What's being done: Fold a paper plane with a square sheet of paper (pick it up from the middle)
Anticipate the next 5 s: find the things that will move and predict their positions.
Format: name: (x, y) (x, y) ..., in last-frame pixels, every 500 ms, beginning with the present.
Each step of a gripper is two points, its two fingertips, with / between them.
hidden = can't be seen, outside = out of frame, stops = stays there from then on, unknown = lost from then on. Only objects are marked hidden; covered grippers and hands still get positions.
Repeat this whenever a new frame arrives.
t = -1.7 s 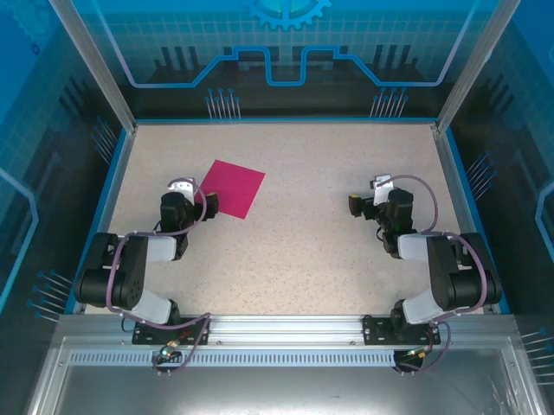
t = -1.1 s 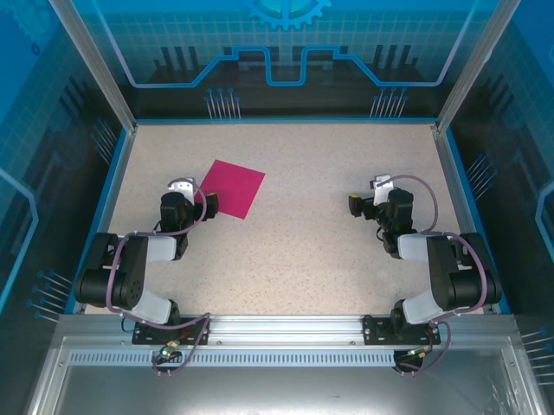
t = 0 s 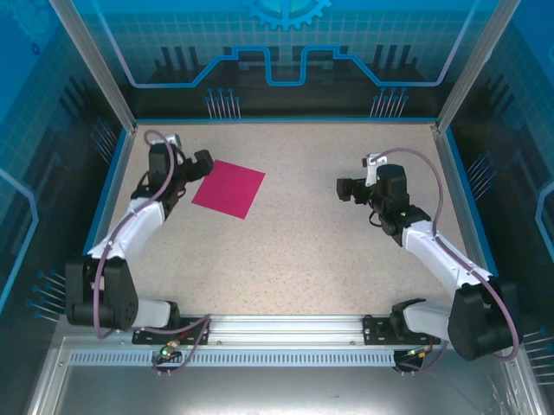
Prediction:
red square paper sheet: (229, 188) (240, 196) (251, 203) (263, 211) (277, 222) (282, 226) (288, 235) (292, 242) stops
robot's left gripper: (176, 167)/(204, 157) (216, 186)/(241, 175) (222, 199)/(246, 187) (263, 226)/(284, 211) (239, 208)/(256, 186) (199, 211)/(213, 186) (202, 215)/(216, 190) (203, 217)/(218, 193) stops
robot's right gripper: (343, 180)/(373, 177) (316, 191)/(342, 196) (305, 191)/(331, 197) (308, 196)/(335, 202) (273, 213)/(295, 215) (244, 223)/(260, 223) (254, 257)/(269, 250) (277, 233)/(306, 228) (275, 240)/(303, 233) (278, 242)/(302, 236) (283, 241)/(301, 237)

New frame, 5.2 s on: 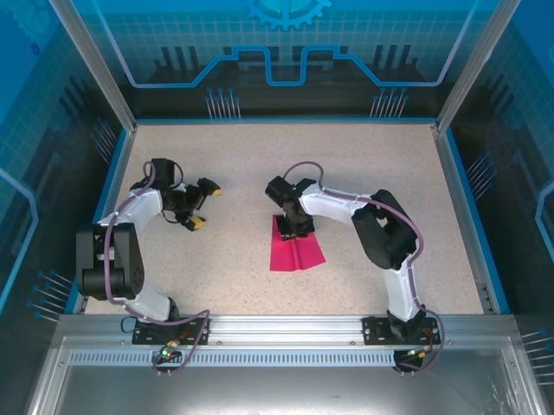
red square paper sheet: (295, 241) (265, 225) (278, 238) stops
robot's left gripper: (205, 220)/(219, 195) (218, 226)/(234, 203) (230, 228)/(247, 207) (243, 231)/(257, 216) (252, 229)/(264, 219) (257, 233)/(265, 227) (259, 232)/(265, 227) (254, 231)/(260, 227) (257, 229)/(261, 226) (263, 232)/(267, 229) (265, 235)/(267, 233)
robot's right gripper: (289, 239)/(295, 238) (265, 221)/(270, 222) (281, 233)/(295, 233) (287, 235)/(299, 234) (285, 236)/(300, 235) stops

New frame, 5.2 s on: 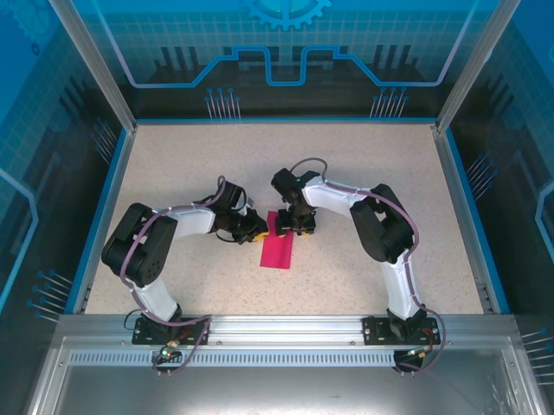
robot's right gripper: (284, 239)/(301, 238) (284, 239)/(301, 238) (284, 239)/(301, 238) (283, 235)/(302, 235) (283, 228)/(284, 228) (277, 240)/(277, 240) (288, 246)/(288, 246) (286, 237)/(286, 237) (280, 237)/(280, 237) (299, 236)/(299, 236) (287, 240)/(287, 240)

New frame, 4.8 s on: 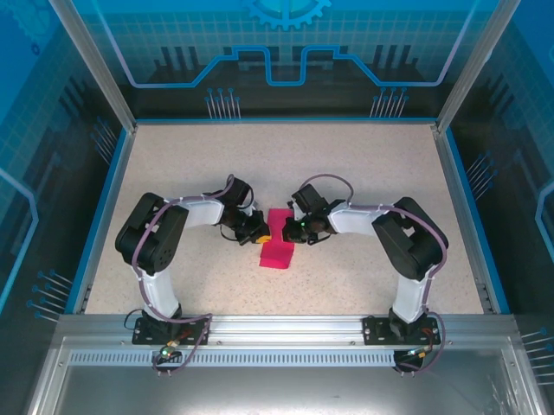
robot's right gripper: (285, 239)/(285, 239) (301, 242)/(301, 242) (285, 229)/(285, 229) (304, 215)/(304, 215) (285, 220)/(285, 220) (304, 207)/(304, 207) (280, 235)/(280, 235) (274, 251)/(274, 251) (280, 258)/(280, 258) (290, 260)/(290, 260) (276, 252)/(276, 252)

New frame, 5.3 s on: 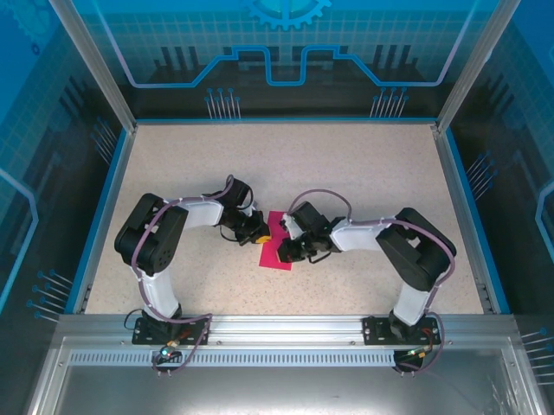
red square paper sheet: (279, 240) (279, 238) (279, 236) (294, 240) (299, 243) (299, 244) (299, 243) (299, 243) (299, 243) (301, 242) (303, 239)
robot's left gripper: (268, 242)/(268, 242) (269, 239)/(269, 239) (269, 233)/(270, 233) (281, 227)/(282, 226) (299, 253)/(299, 253) (301, 254)/(302, 254) (301, 252)/(301, 252) (299, 255)/(299, 255) (298, 256)/(298, 256) (297, 256)/(297, 256) (298, 251)/(298, 251)
robot's right gripper: (280, 259)/(280, 259) (297, 252)/(297, 252) (283, 222)/(283, 222) (308, 227)/(308, 227) (318, 240)/(318, 240) (315, 249)/(315, 249) (308, 251)/(308, 251) (307, 252)/(307, 252) (313, 249)/(313, 249) (341, 238)/(341, 238) (313, 243)/(313, 243)

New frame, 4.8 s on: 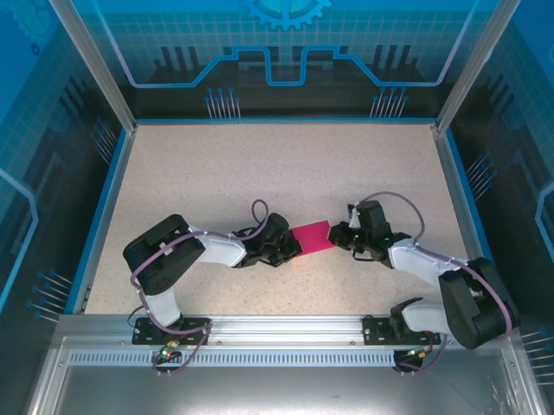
robot's left gripper: (298, 251)/(299, 251) (298, 251)/(298, 251) (291, 252)/(291, 252) (278, 253)/(279, 252) (248, 228)/(265, 217) (224, 225)/(250, 210) (224, 230)/(250, 217) (239, 235)/(263, 222) (253, 248)/(274, 236) (228, 242)/(248, 222) (224, 242)/(244, 222)
robot's right gripper: (330, 235)/(330, 235) (311, 245)/(311, 245) (312, 245)/(312, 245) (312, 245)/(312, 245) (300, 227)/(303, 227) (274, 237)/(279, 237) (292, 247)/(302, 245) (311, 228)/(324, 230) (292, 220)/(304, 220) (273, 252)/(295, 243) (275, 258)/(297, 248)

